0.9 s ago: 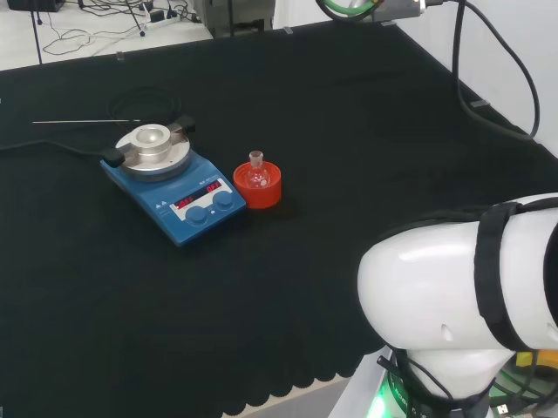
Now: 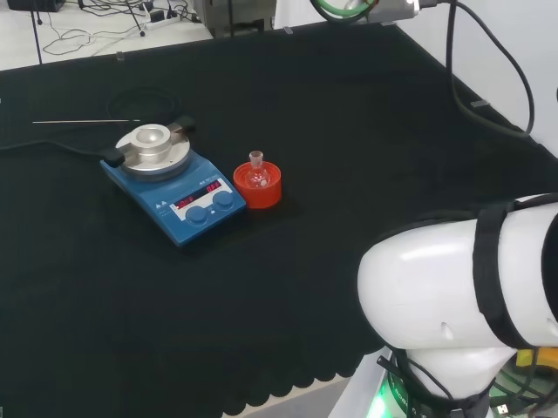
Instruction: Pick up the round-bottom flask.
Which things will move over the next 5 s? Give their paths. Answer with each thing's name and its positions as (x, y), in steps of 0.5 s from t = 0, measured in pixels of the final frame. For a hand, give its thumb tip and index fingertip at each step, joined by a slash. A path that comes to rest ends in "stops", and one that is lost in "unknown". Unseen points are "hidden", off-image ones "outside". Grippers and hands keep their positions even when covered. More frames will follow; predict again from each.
white and black robot hand: outside outside outside (281, 77)/(291, 47) (275, 105)/(284, 70) (269, 131)/(277, 91) (260, 147)/(270, 109) (255, 161)/(265, 123) (255, 168)/(262, 130) (252, 169)/(260, 134) (250, 168)/(258, 144)

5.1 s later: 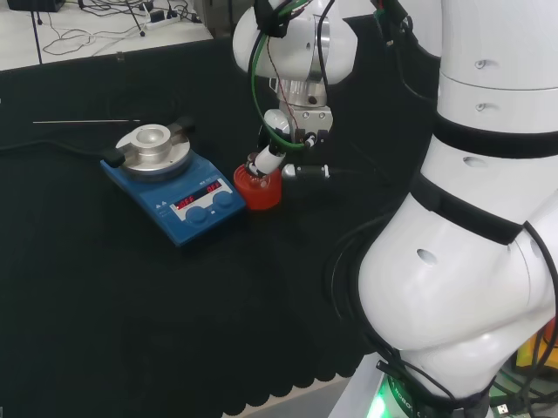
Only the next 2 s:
small glass round-bottom flask: (256, 172) (256, 172) (256, 172) (256, 169) (257, 153)
white and black robot hand: (249, 168)/(258, 145) (248, 168)/(256, 147) (247, 169)/(253, 149) (246, 165)/(252, 146) (248, 148)/(255, 129)

